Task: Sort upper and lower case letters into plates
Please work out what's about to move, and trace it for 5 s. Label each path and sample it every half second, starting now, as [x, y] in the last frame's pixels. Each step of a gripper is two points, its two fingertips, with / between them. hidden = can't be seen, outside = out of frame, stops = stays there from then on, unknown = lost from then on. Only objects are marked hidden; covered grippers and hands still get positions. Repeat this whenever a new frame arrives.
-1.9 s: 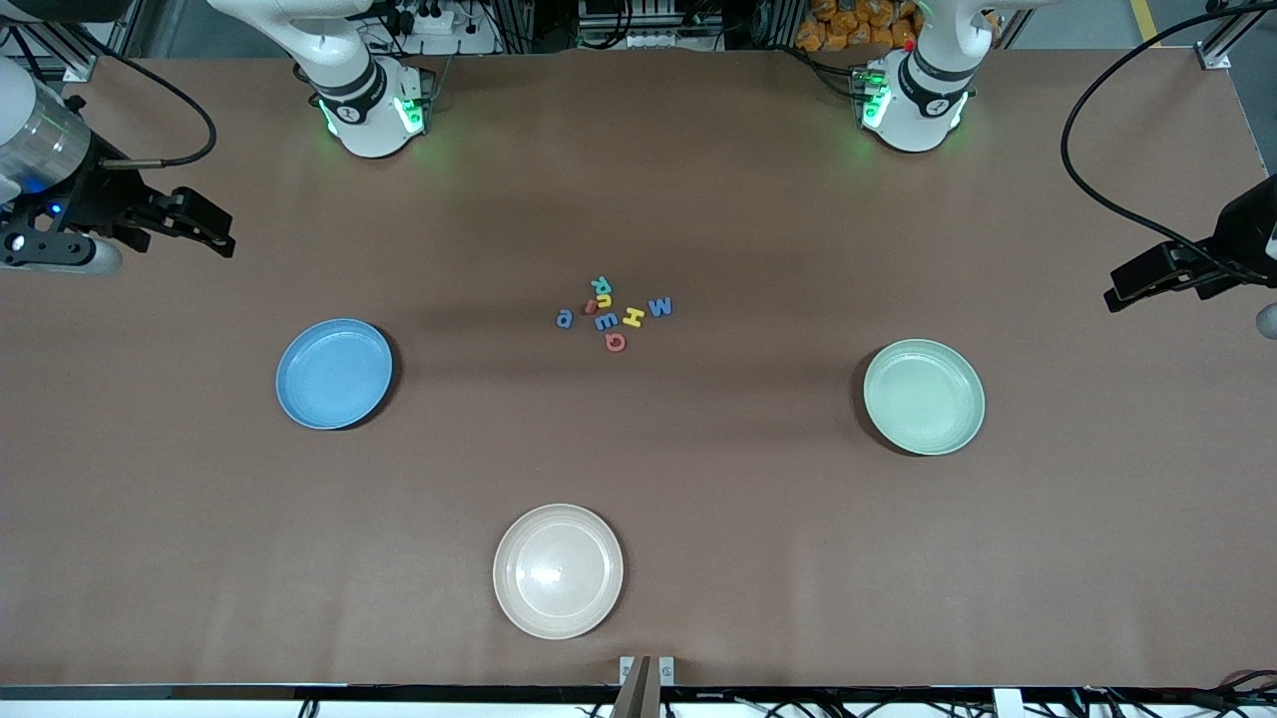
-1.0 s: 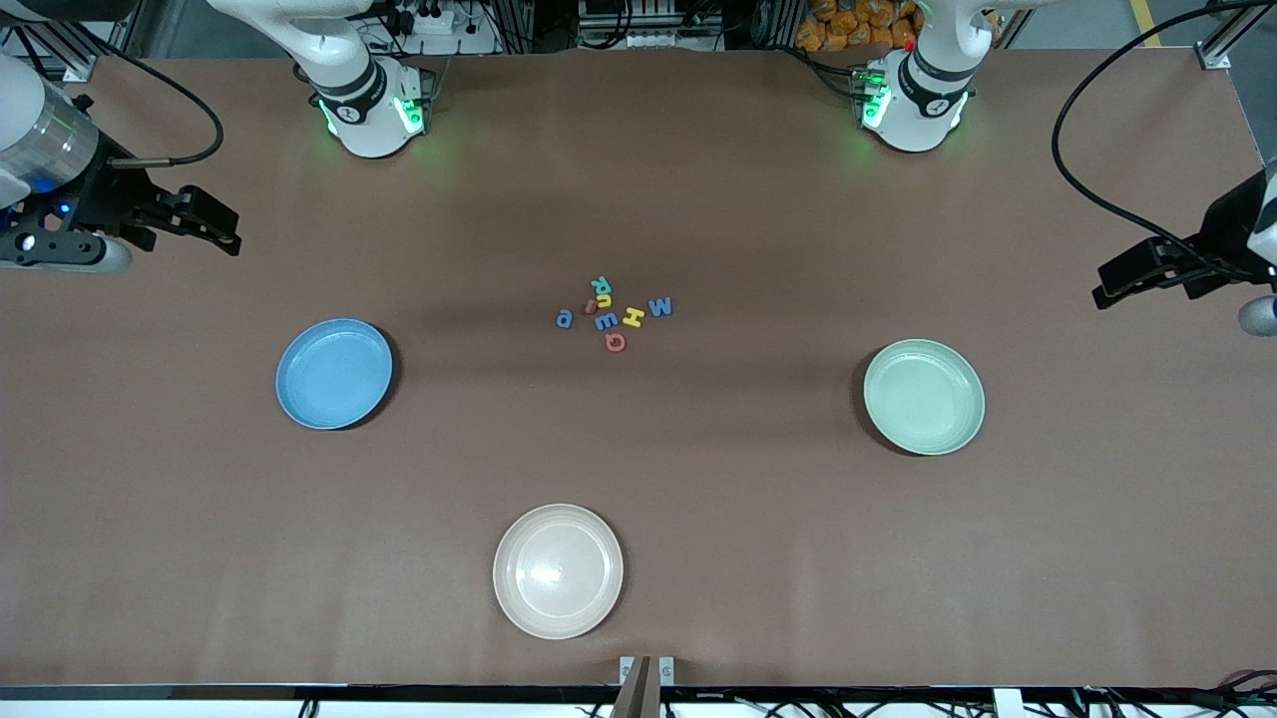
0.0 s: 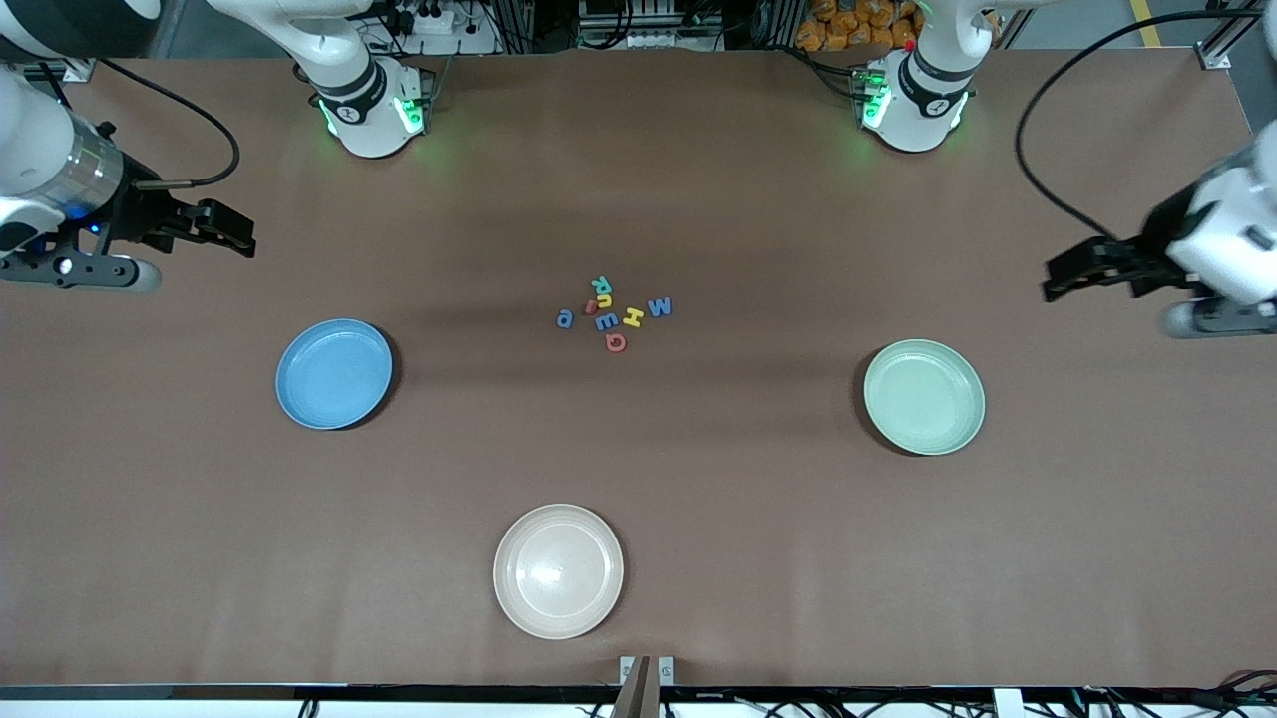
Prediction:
robot's left gripper: [1048, 296]/[1128, 290] [895, 295]/[967, 293] [749, 317]/[812, 315] [675, 314]/[731, 305] [647, 319]/[699, 313] [645, 302]/[695, 298] stops
robot's right gripper: [175, 247]/[251, 250] [203, 246]/[279, 246] [208, 247]/[283, 246] [207, 247]/[283, 247] [207, 247]/[283, 247] [207, 247]/[282, 247] [207, 247]/[282, 247] [207, 247]/[283, 247] [207, 247]/[283, 247] [219, 245]/[295, 242] [225, 243]/[301, 240]

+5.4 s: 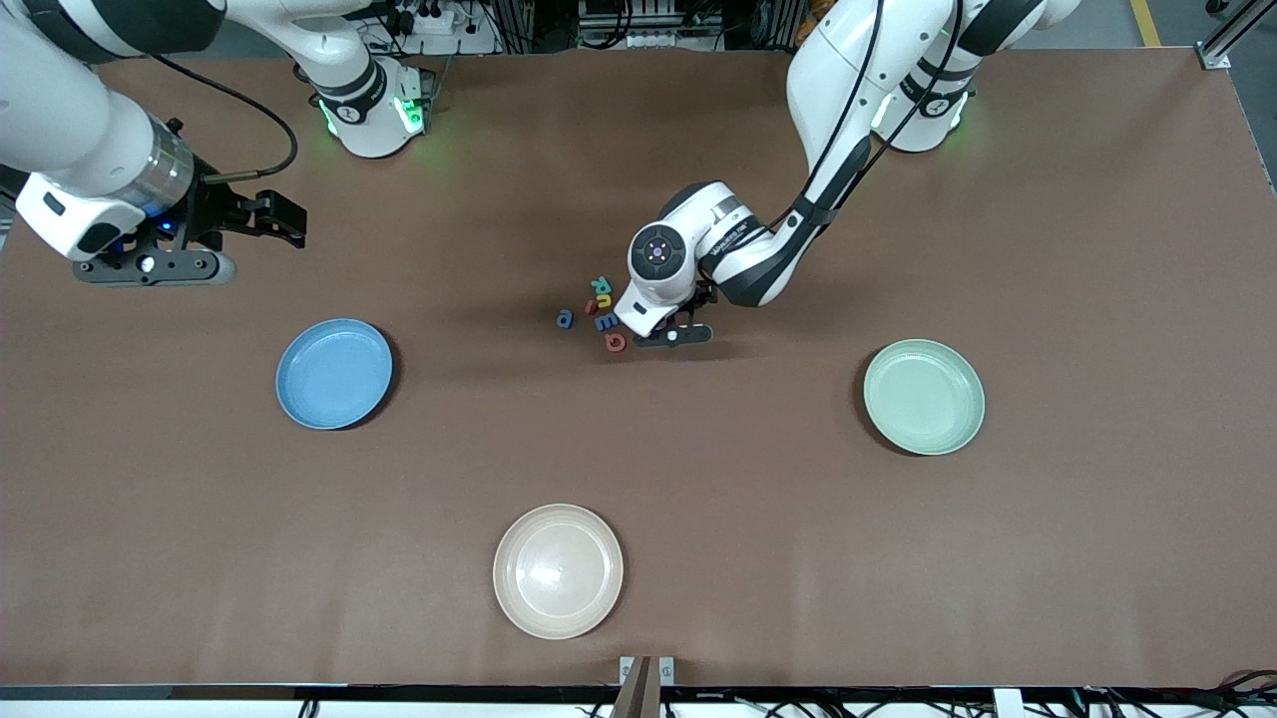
blue letter W: hidden hidden hidden hidden hidden hidden hidden [870, 361] [902, 378] [931, 395] [925, 397]
robot's left gripper: [648, 306]/[696, 302] [647, 307]/[694, 303] [648, 308]/[690, 304] [651, 309]/[677, 306] [653, 309]/[674, 307] [650, 312]/[672, 309] [707, 326]/[731, 321] [858, 361]/[884, 358] [937, 383]/[962, 381] [933, 394]/[957, 391] [928, 393]/[956, 390]
robot's right gripper: [225, 243]/[301, 240] [225, 243]/[301, 240] [226, 244]/[302, 241] [226, 244]/[302, 241] [226, 244]/[301, 241] [234, 246]/[309, 242] [282, 260]/[354, 259] [392, 280]/[457, 286] [469, 298]/[526, 310] [519, 310]/[569, 330] [557, 309]/[603, 333]

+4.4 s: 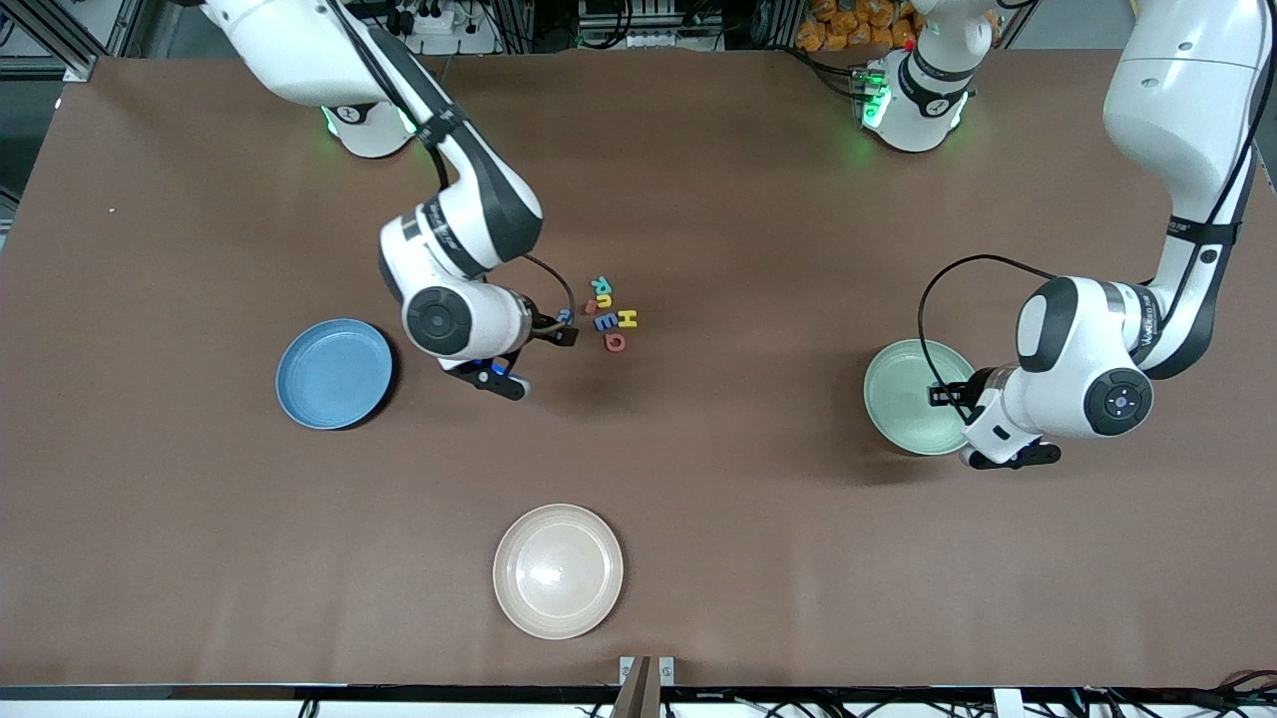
robot's left gripper: [934, 394]/[958, 391] [929, 393]/[956, 391] [918, 395]/[970, 390] [918, 395]/[972, 390] [918, 395]/[971, 390] [918, 395]/[972, 390] [918, 399]/[972, 394] [918, 398]/[972, 392] [931, 405]/[985, 396] [824, 395]/[881, 380] [723, 377]/[778, 355]
robot's right gripper: [514, 309]/[564, 328] [551, 310]/[597, 334] [567, 305]/[609, 328] [579, 299]/[613, 320] [580, 300]/[610, 319] [593, 305]/[600, 309] [595, 306]/[599, 308] [562, 309]/[568, 311] [497, 334]/[503, 334] [413, 354]/[420, 353] [327, 364]/[333, 364]

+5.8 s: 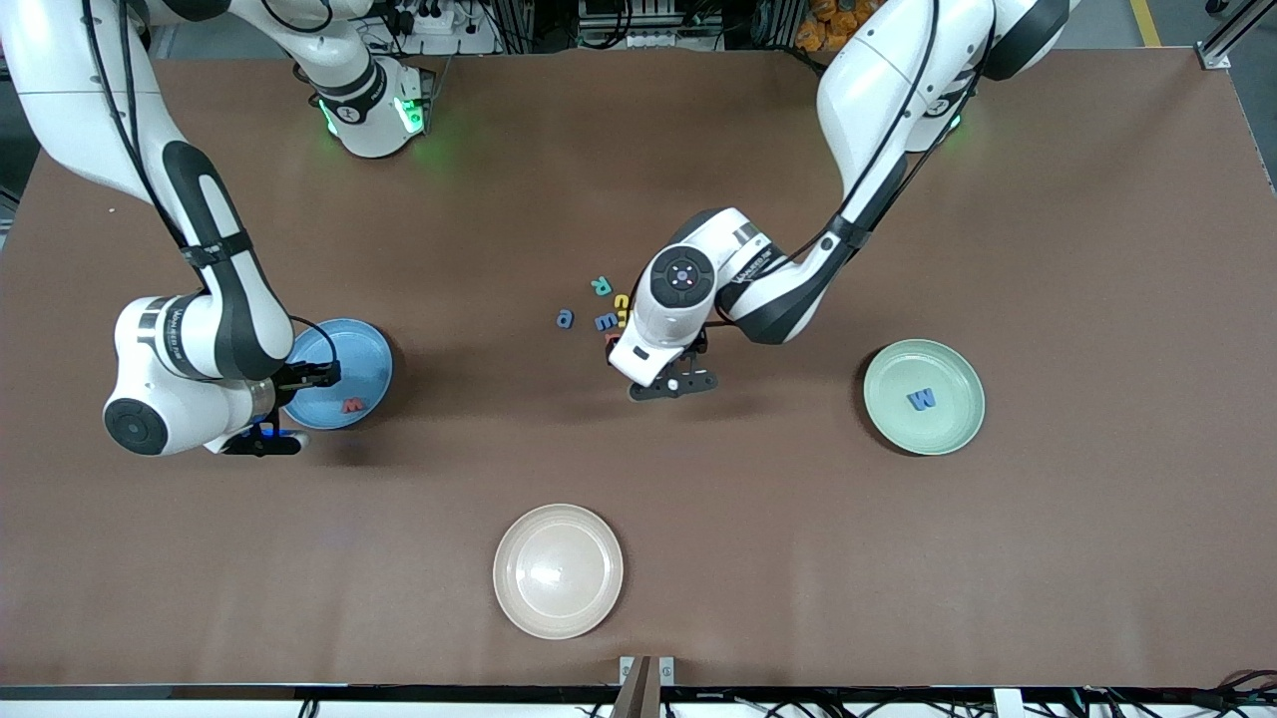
robot's left gripper: [625, 364]/[678, 355] [611, 352]/[663, 346] [602, 350]/[651, 344] [597, 351]/[647, 347] [598, 351]/[646, 346] [595, 349]/[644, 343] [598, 349]/[639, 344] [600, 349]/[631, 345] [603, 348]/[622, 346] [604, 348]/[622, 346] [645, 363]/[665, 360]
robot's right gripper: [307, 366]/[336, 366] [320, 365]/[353, 366] [341, 362]/[374, 365] [364, 358]/[398, 364] [381, 354]/[417, 362] [380, 354]/[416, 362] [382, 354]/[418, 362] [385, 353]/[421, 362] [387, 353]/[423, 362] [390, 353]/[426, 362] [411, 350]/[448, 358]

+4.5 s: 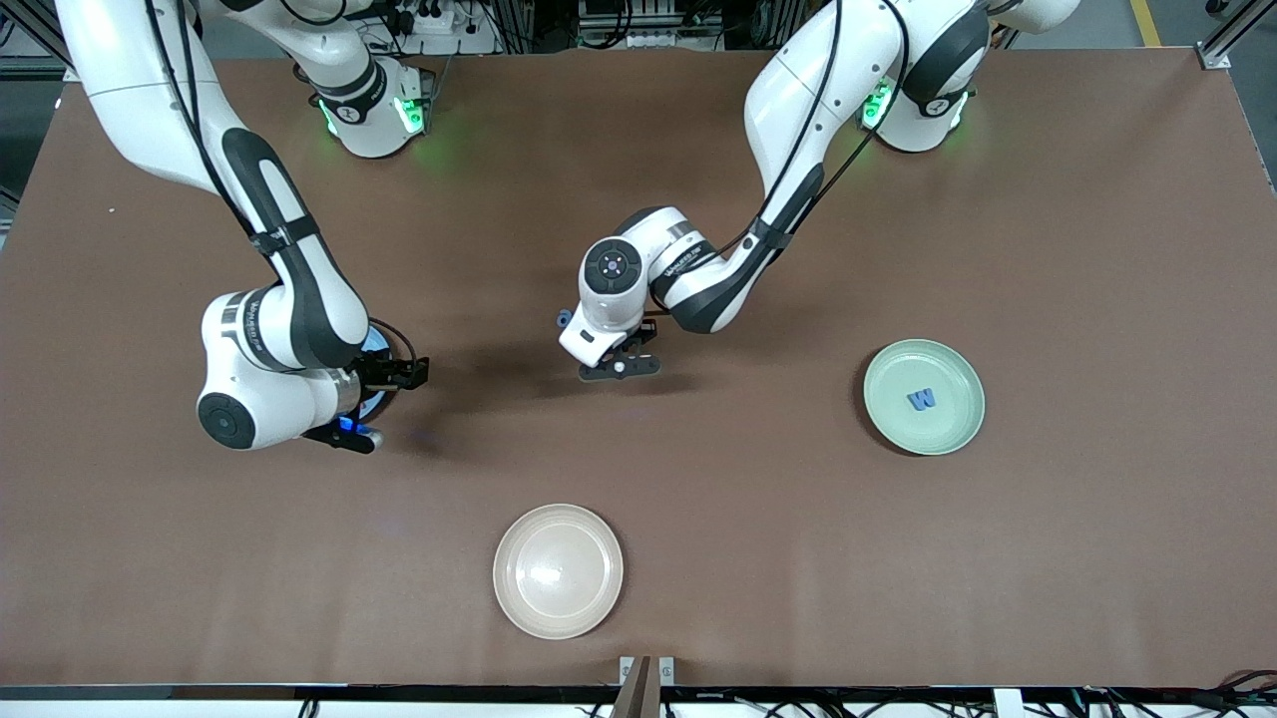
red letter Q: hidden hidden hidden [868, 390] [927, 392] [946, 389] [942, 384] [938, 382] [925, 384] [918, 383] hidden
robot's left gripper: [604, 348]/[622, 346] [646, 363]/[667, 360] [757, 387]/[780, 384] [863, 402]/[886, 399] [917, 399]/[940, 397] [941, 400]/[963, 398] [933, 395]/[954, 393] [932, 388]/[953, 387] [918, 390]/[966, 387] [892, 390]/[949, 386] [844, 380]/[901, 373]
robot's right gripper: [390, 353]/[426, 362] [412, 350]/[448, 358] [478, 333]/[517, 348] [542, 323]/[582, 333] [542, 331]/[581, 337] [541, 325]/[576, 329] [545, 322]/[578, 326] [549, 320]/[580, 323] [554, 321]/[576, 323] [558, 322]/[572, 323] [538, 325]/[553, 327]

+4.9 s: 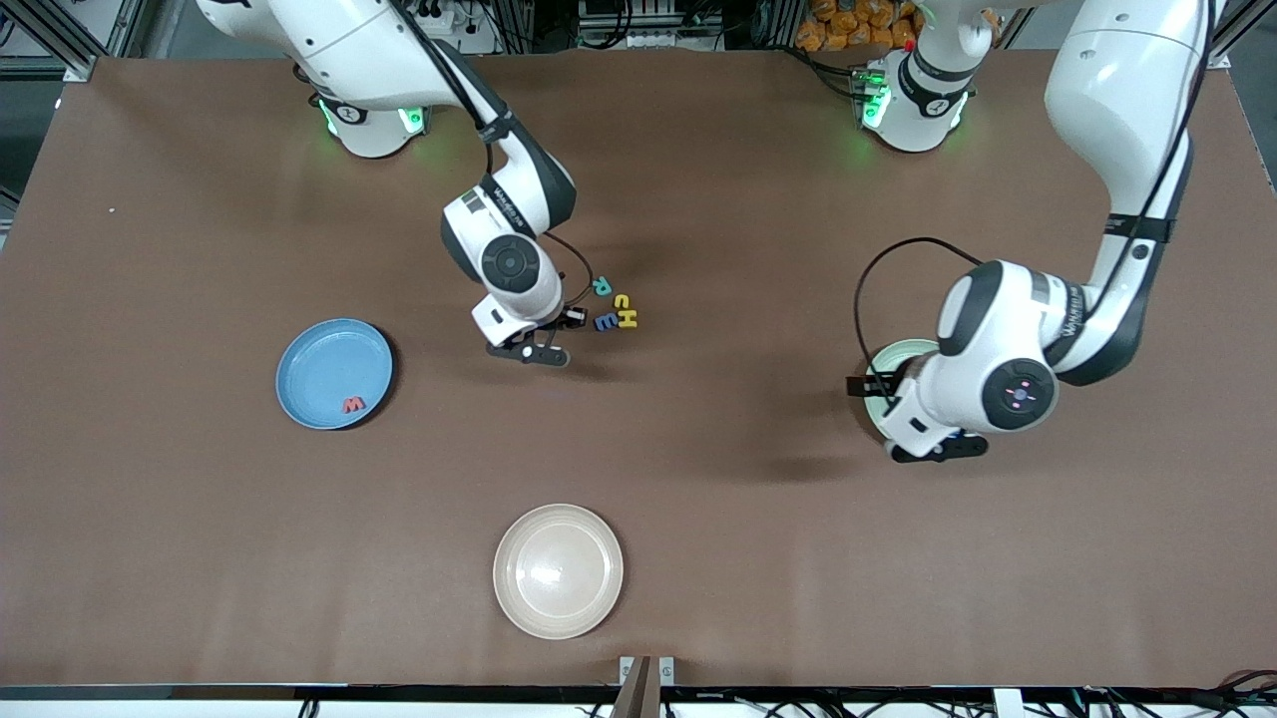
robot's left gripper: [861, 384]/[917, 379] [781, 359]/[837, 346] [695, 318]/[746, 296] [618, 294]/[665, 270] [585, 269]/[630, 246] [584, 284]/[626, 260] [587, 291]/[628, 267] stops
robot's right gripper: [547, 321]/[561, 324] [454, 350]/[469, 351] [339, 366]/[353, 365] [328, 366]/[348, 363] [317, 368]/[357, 361] stops

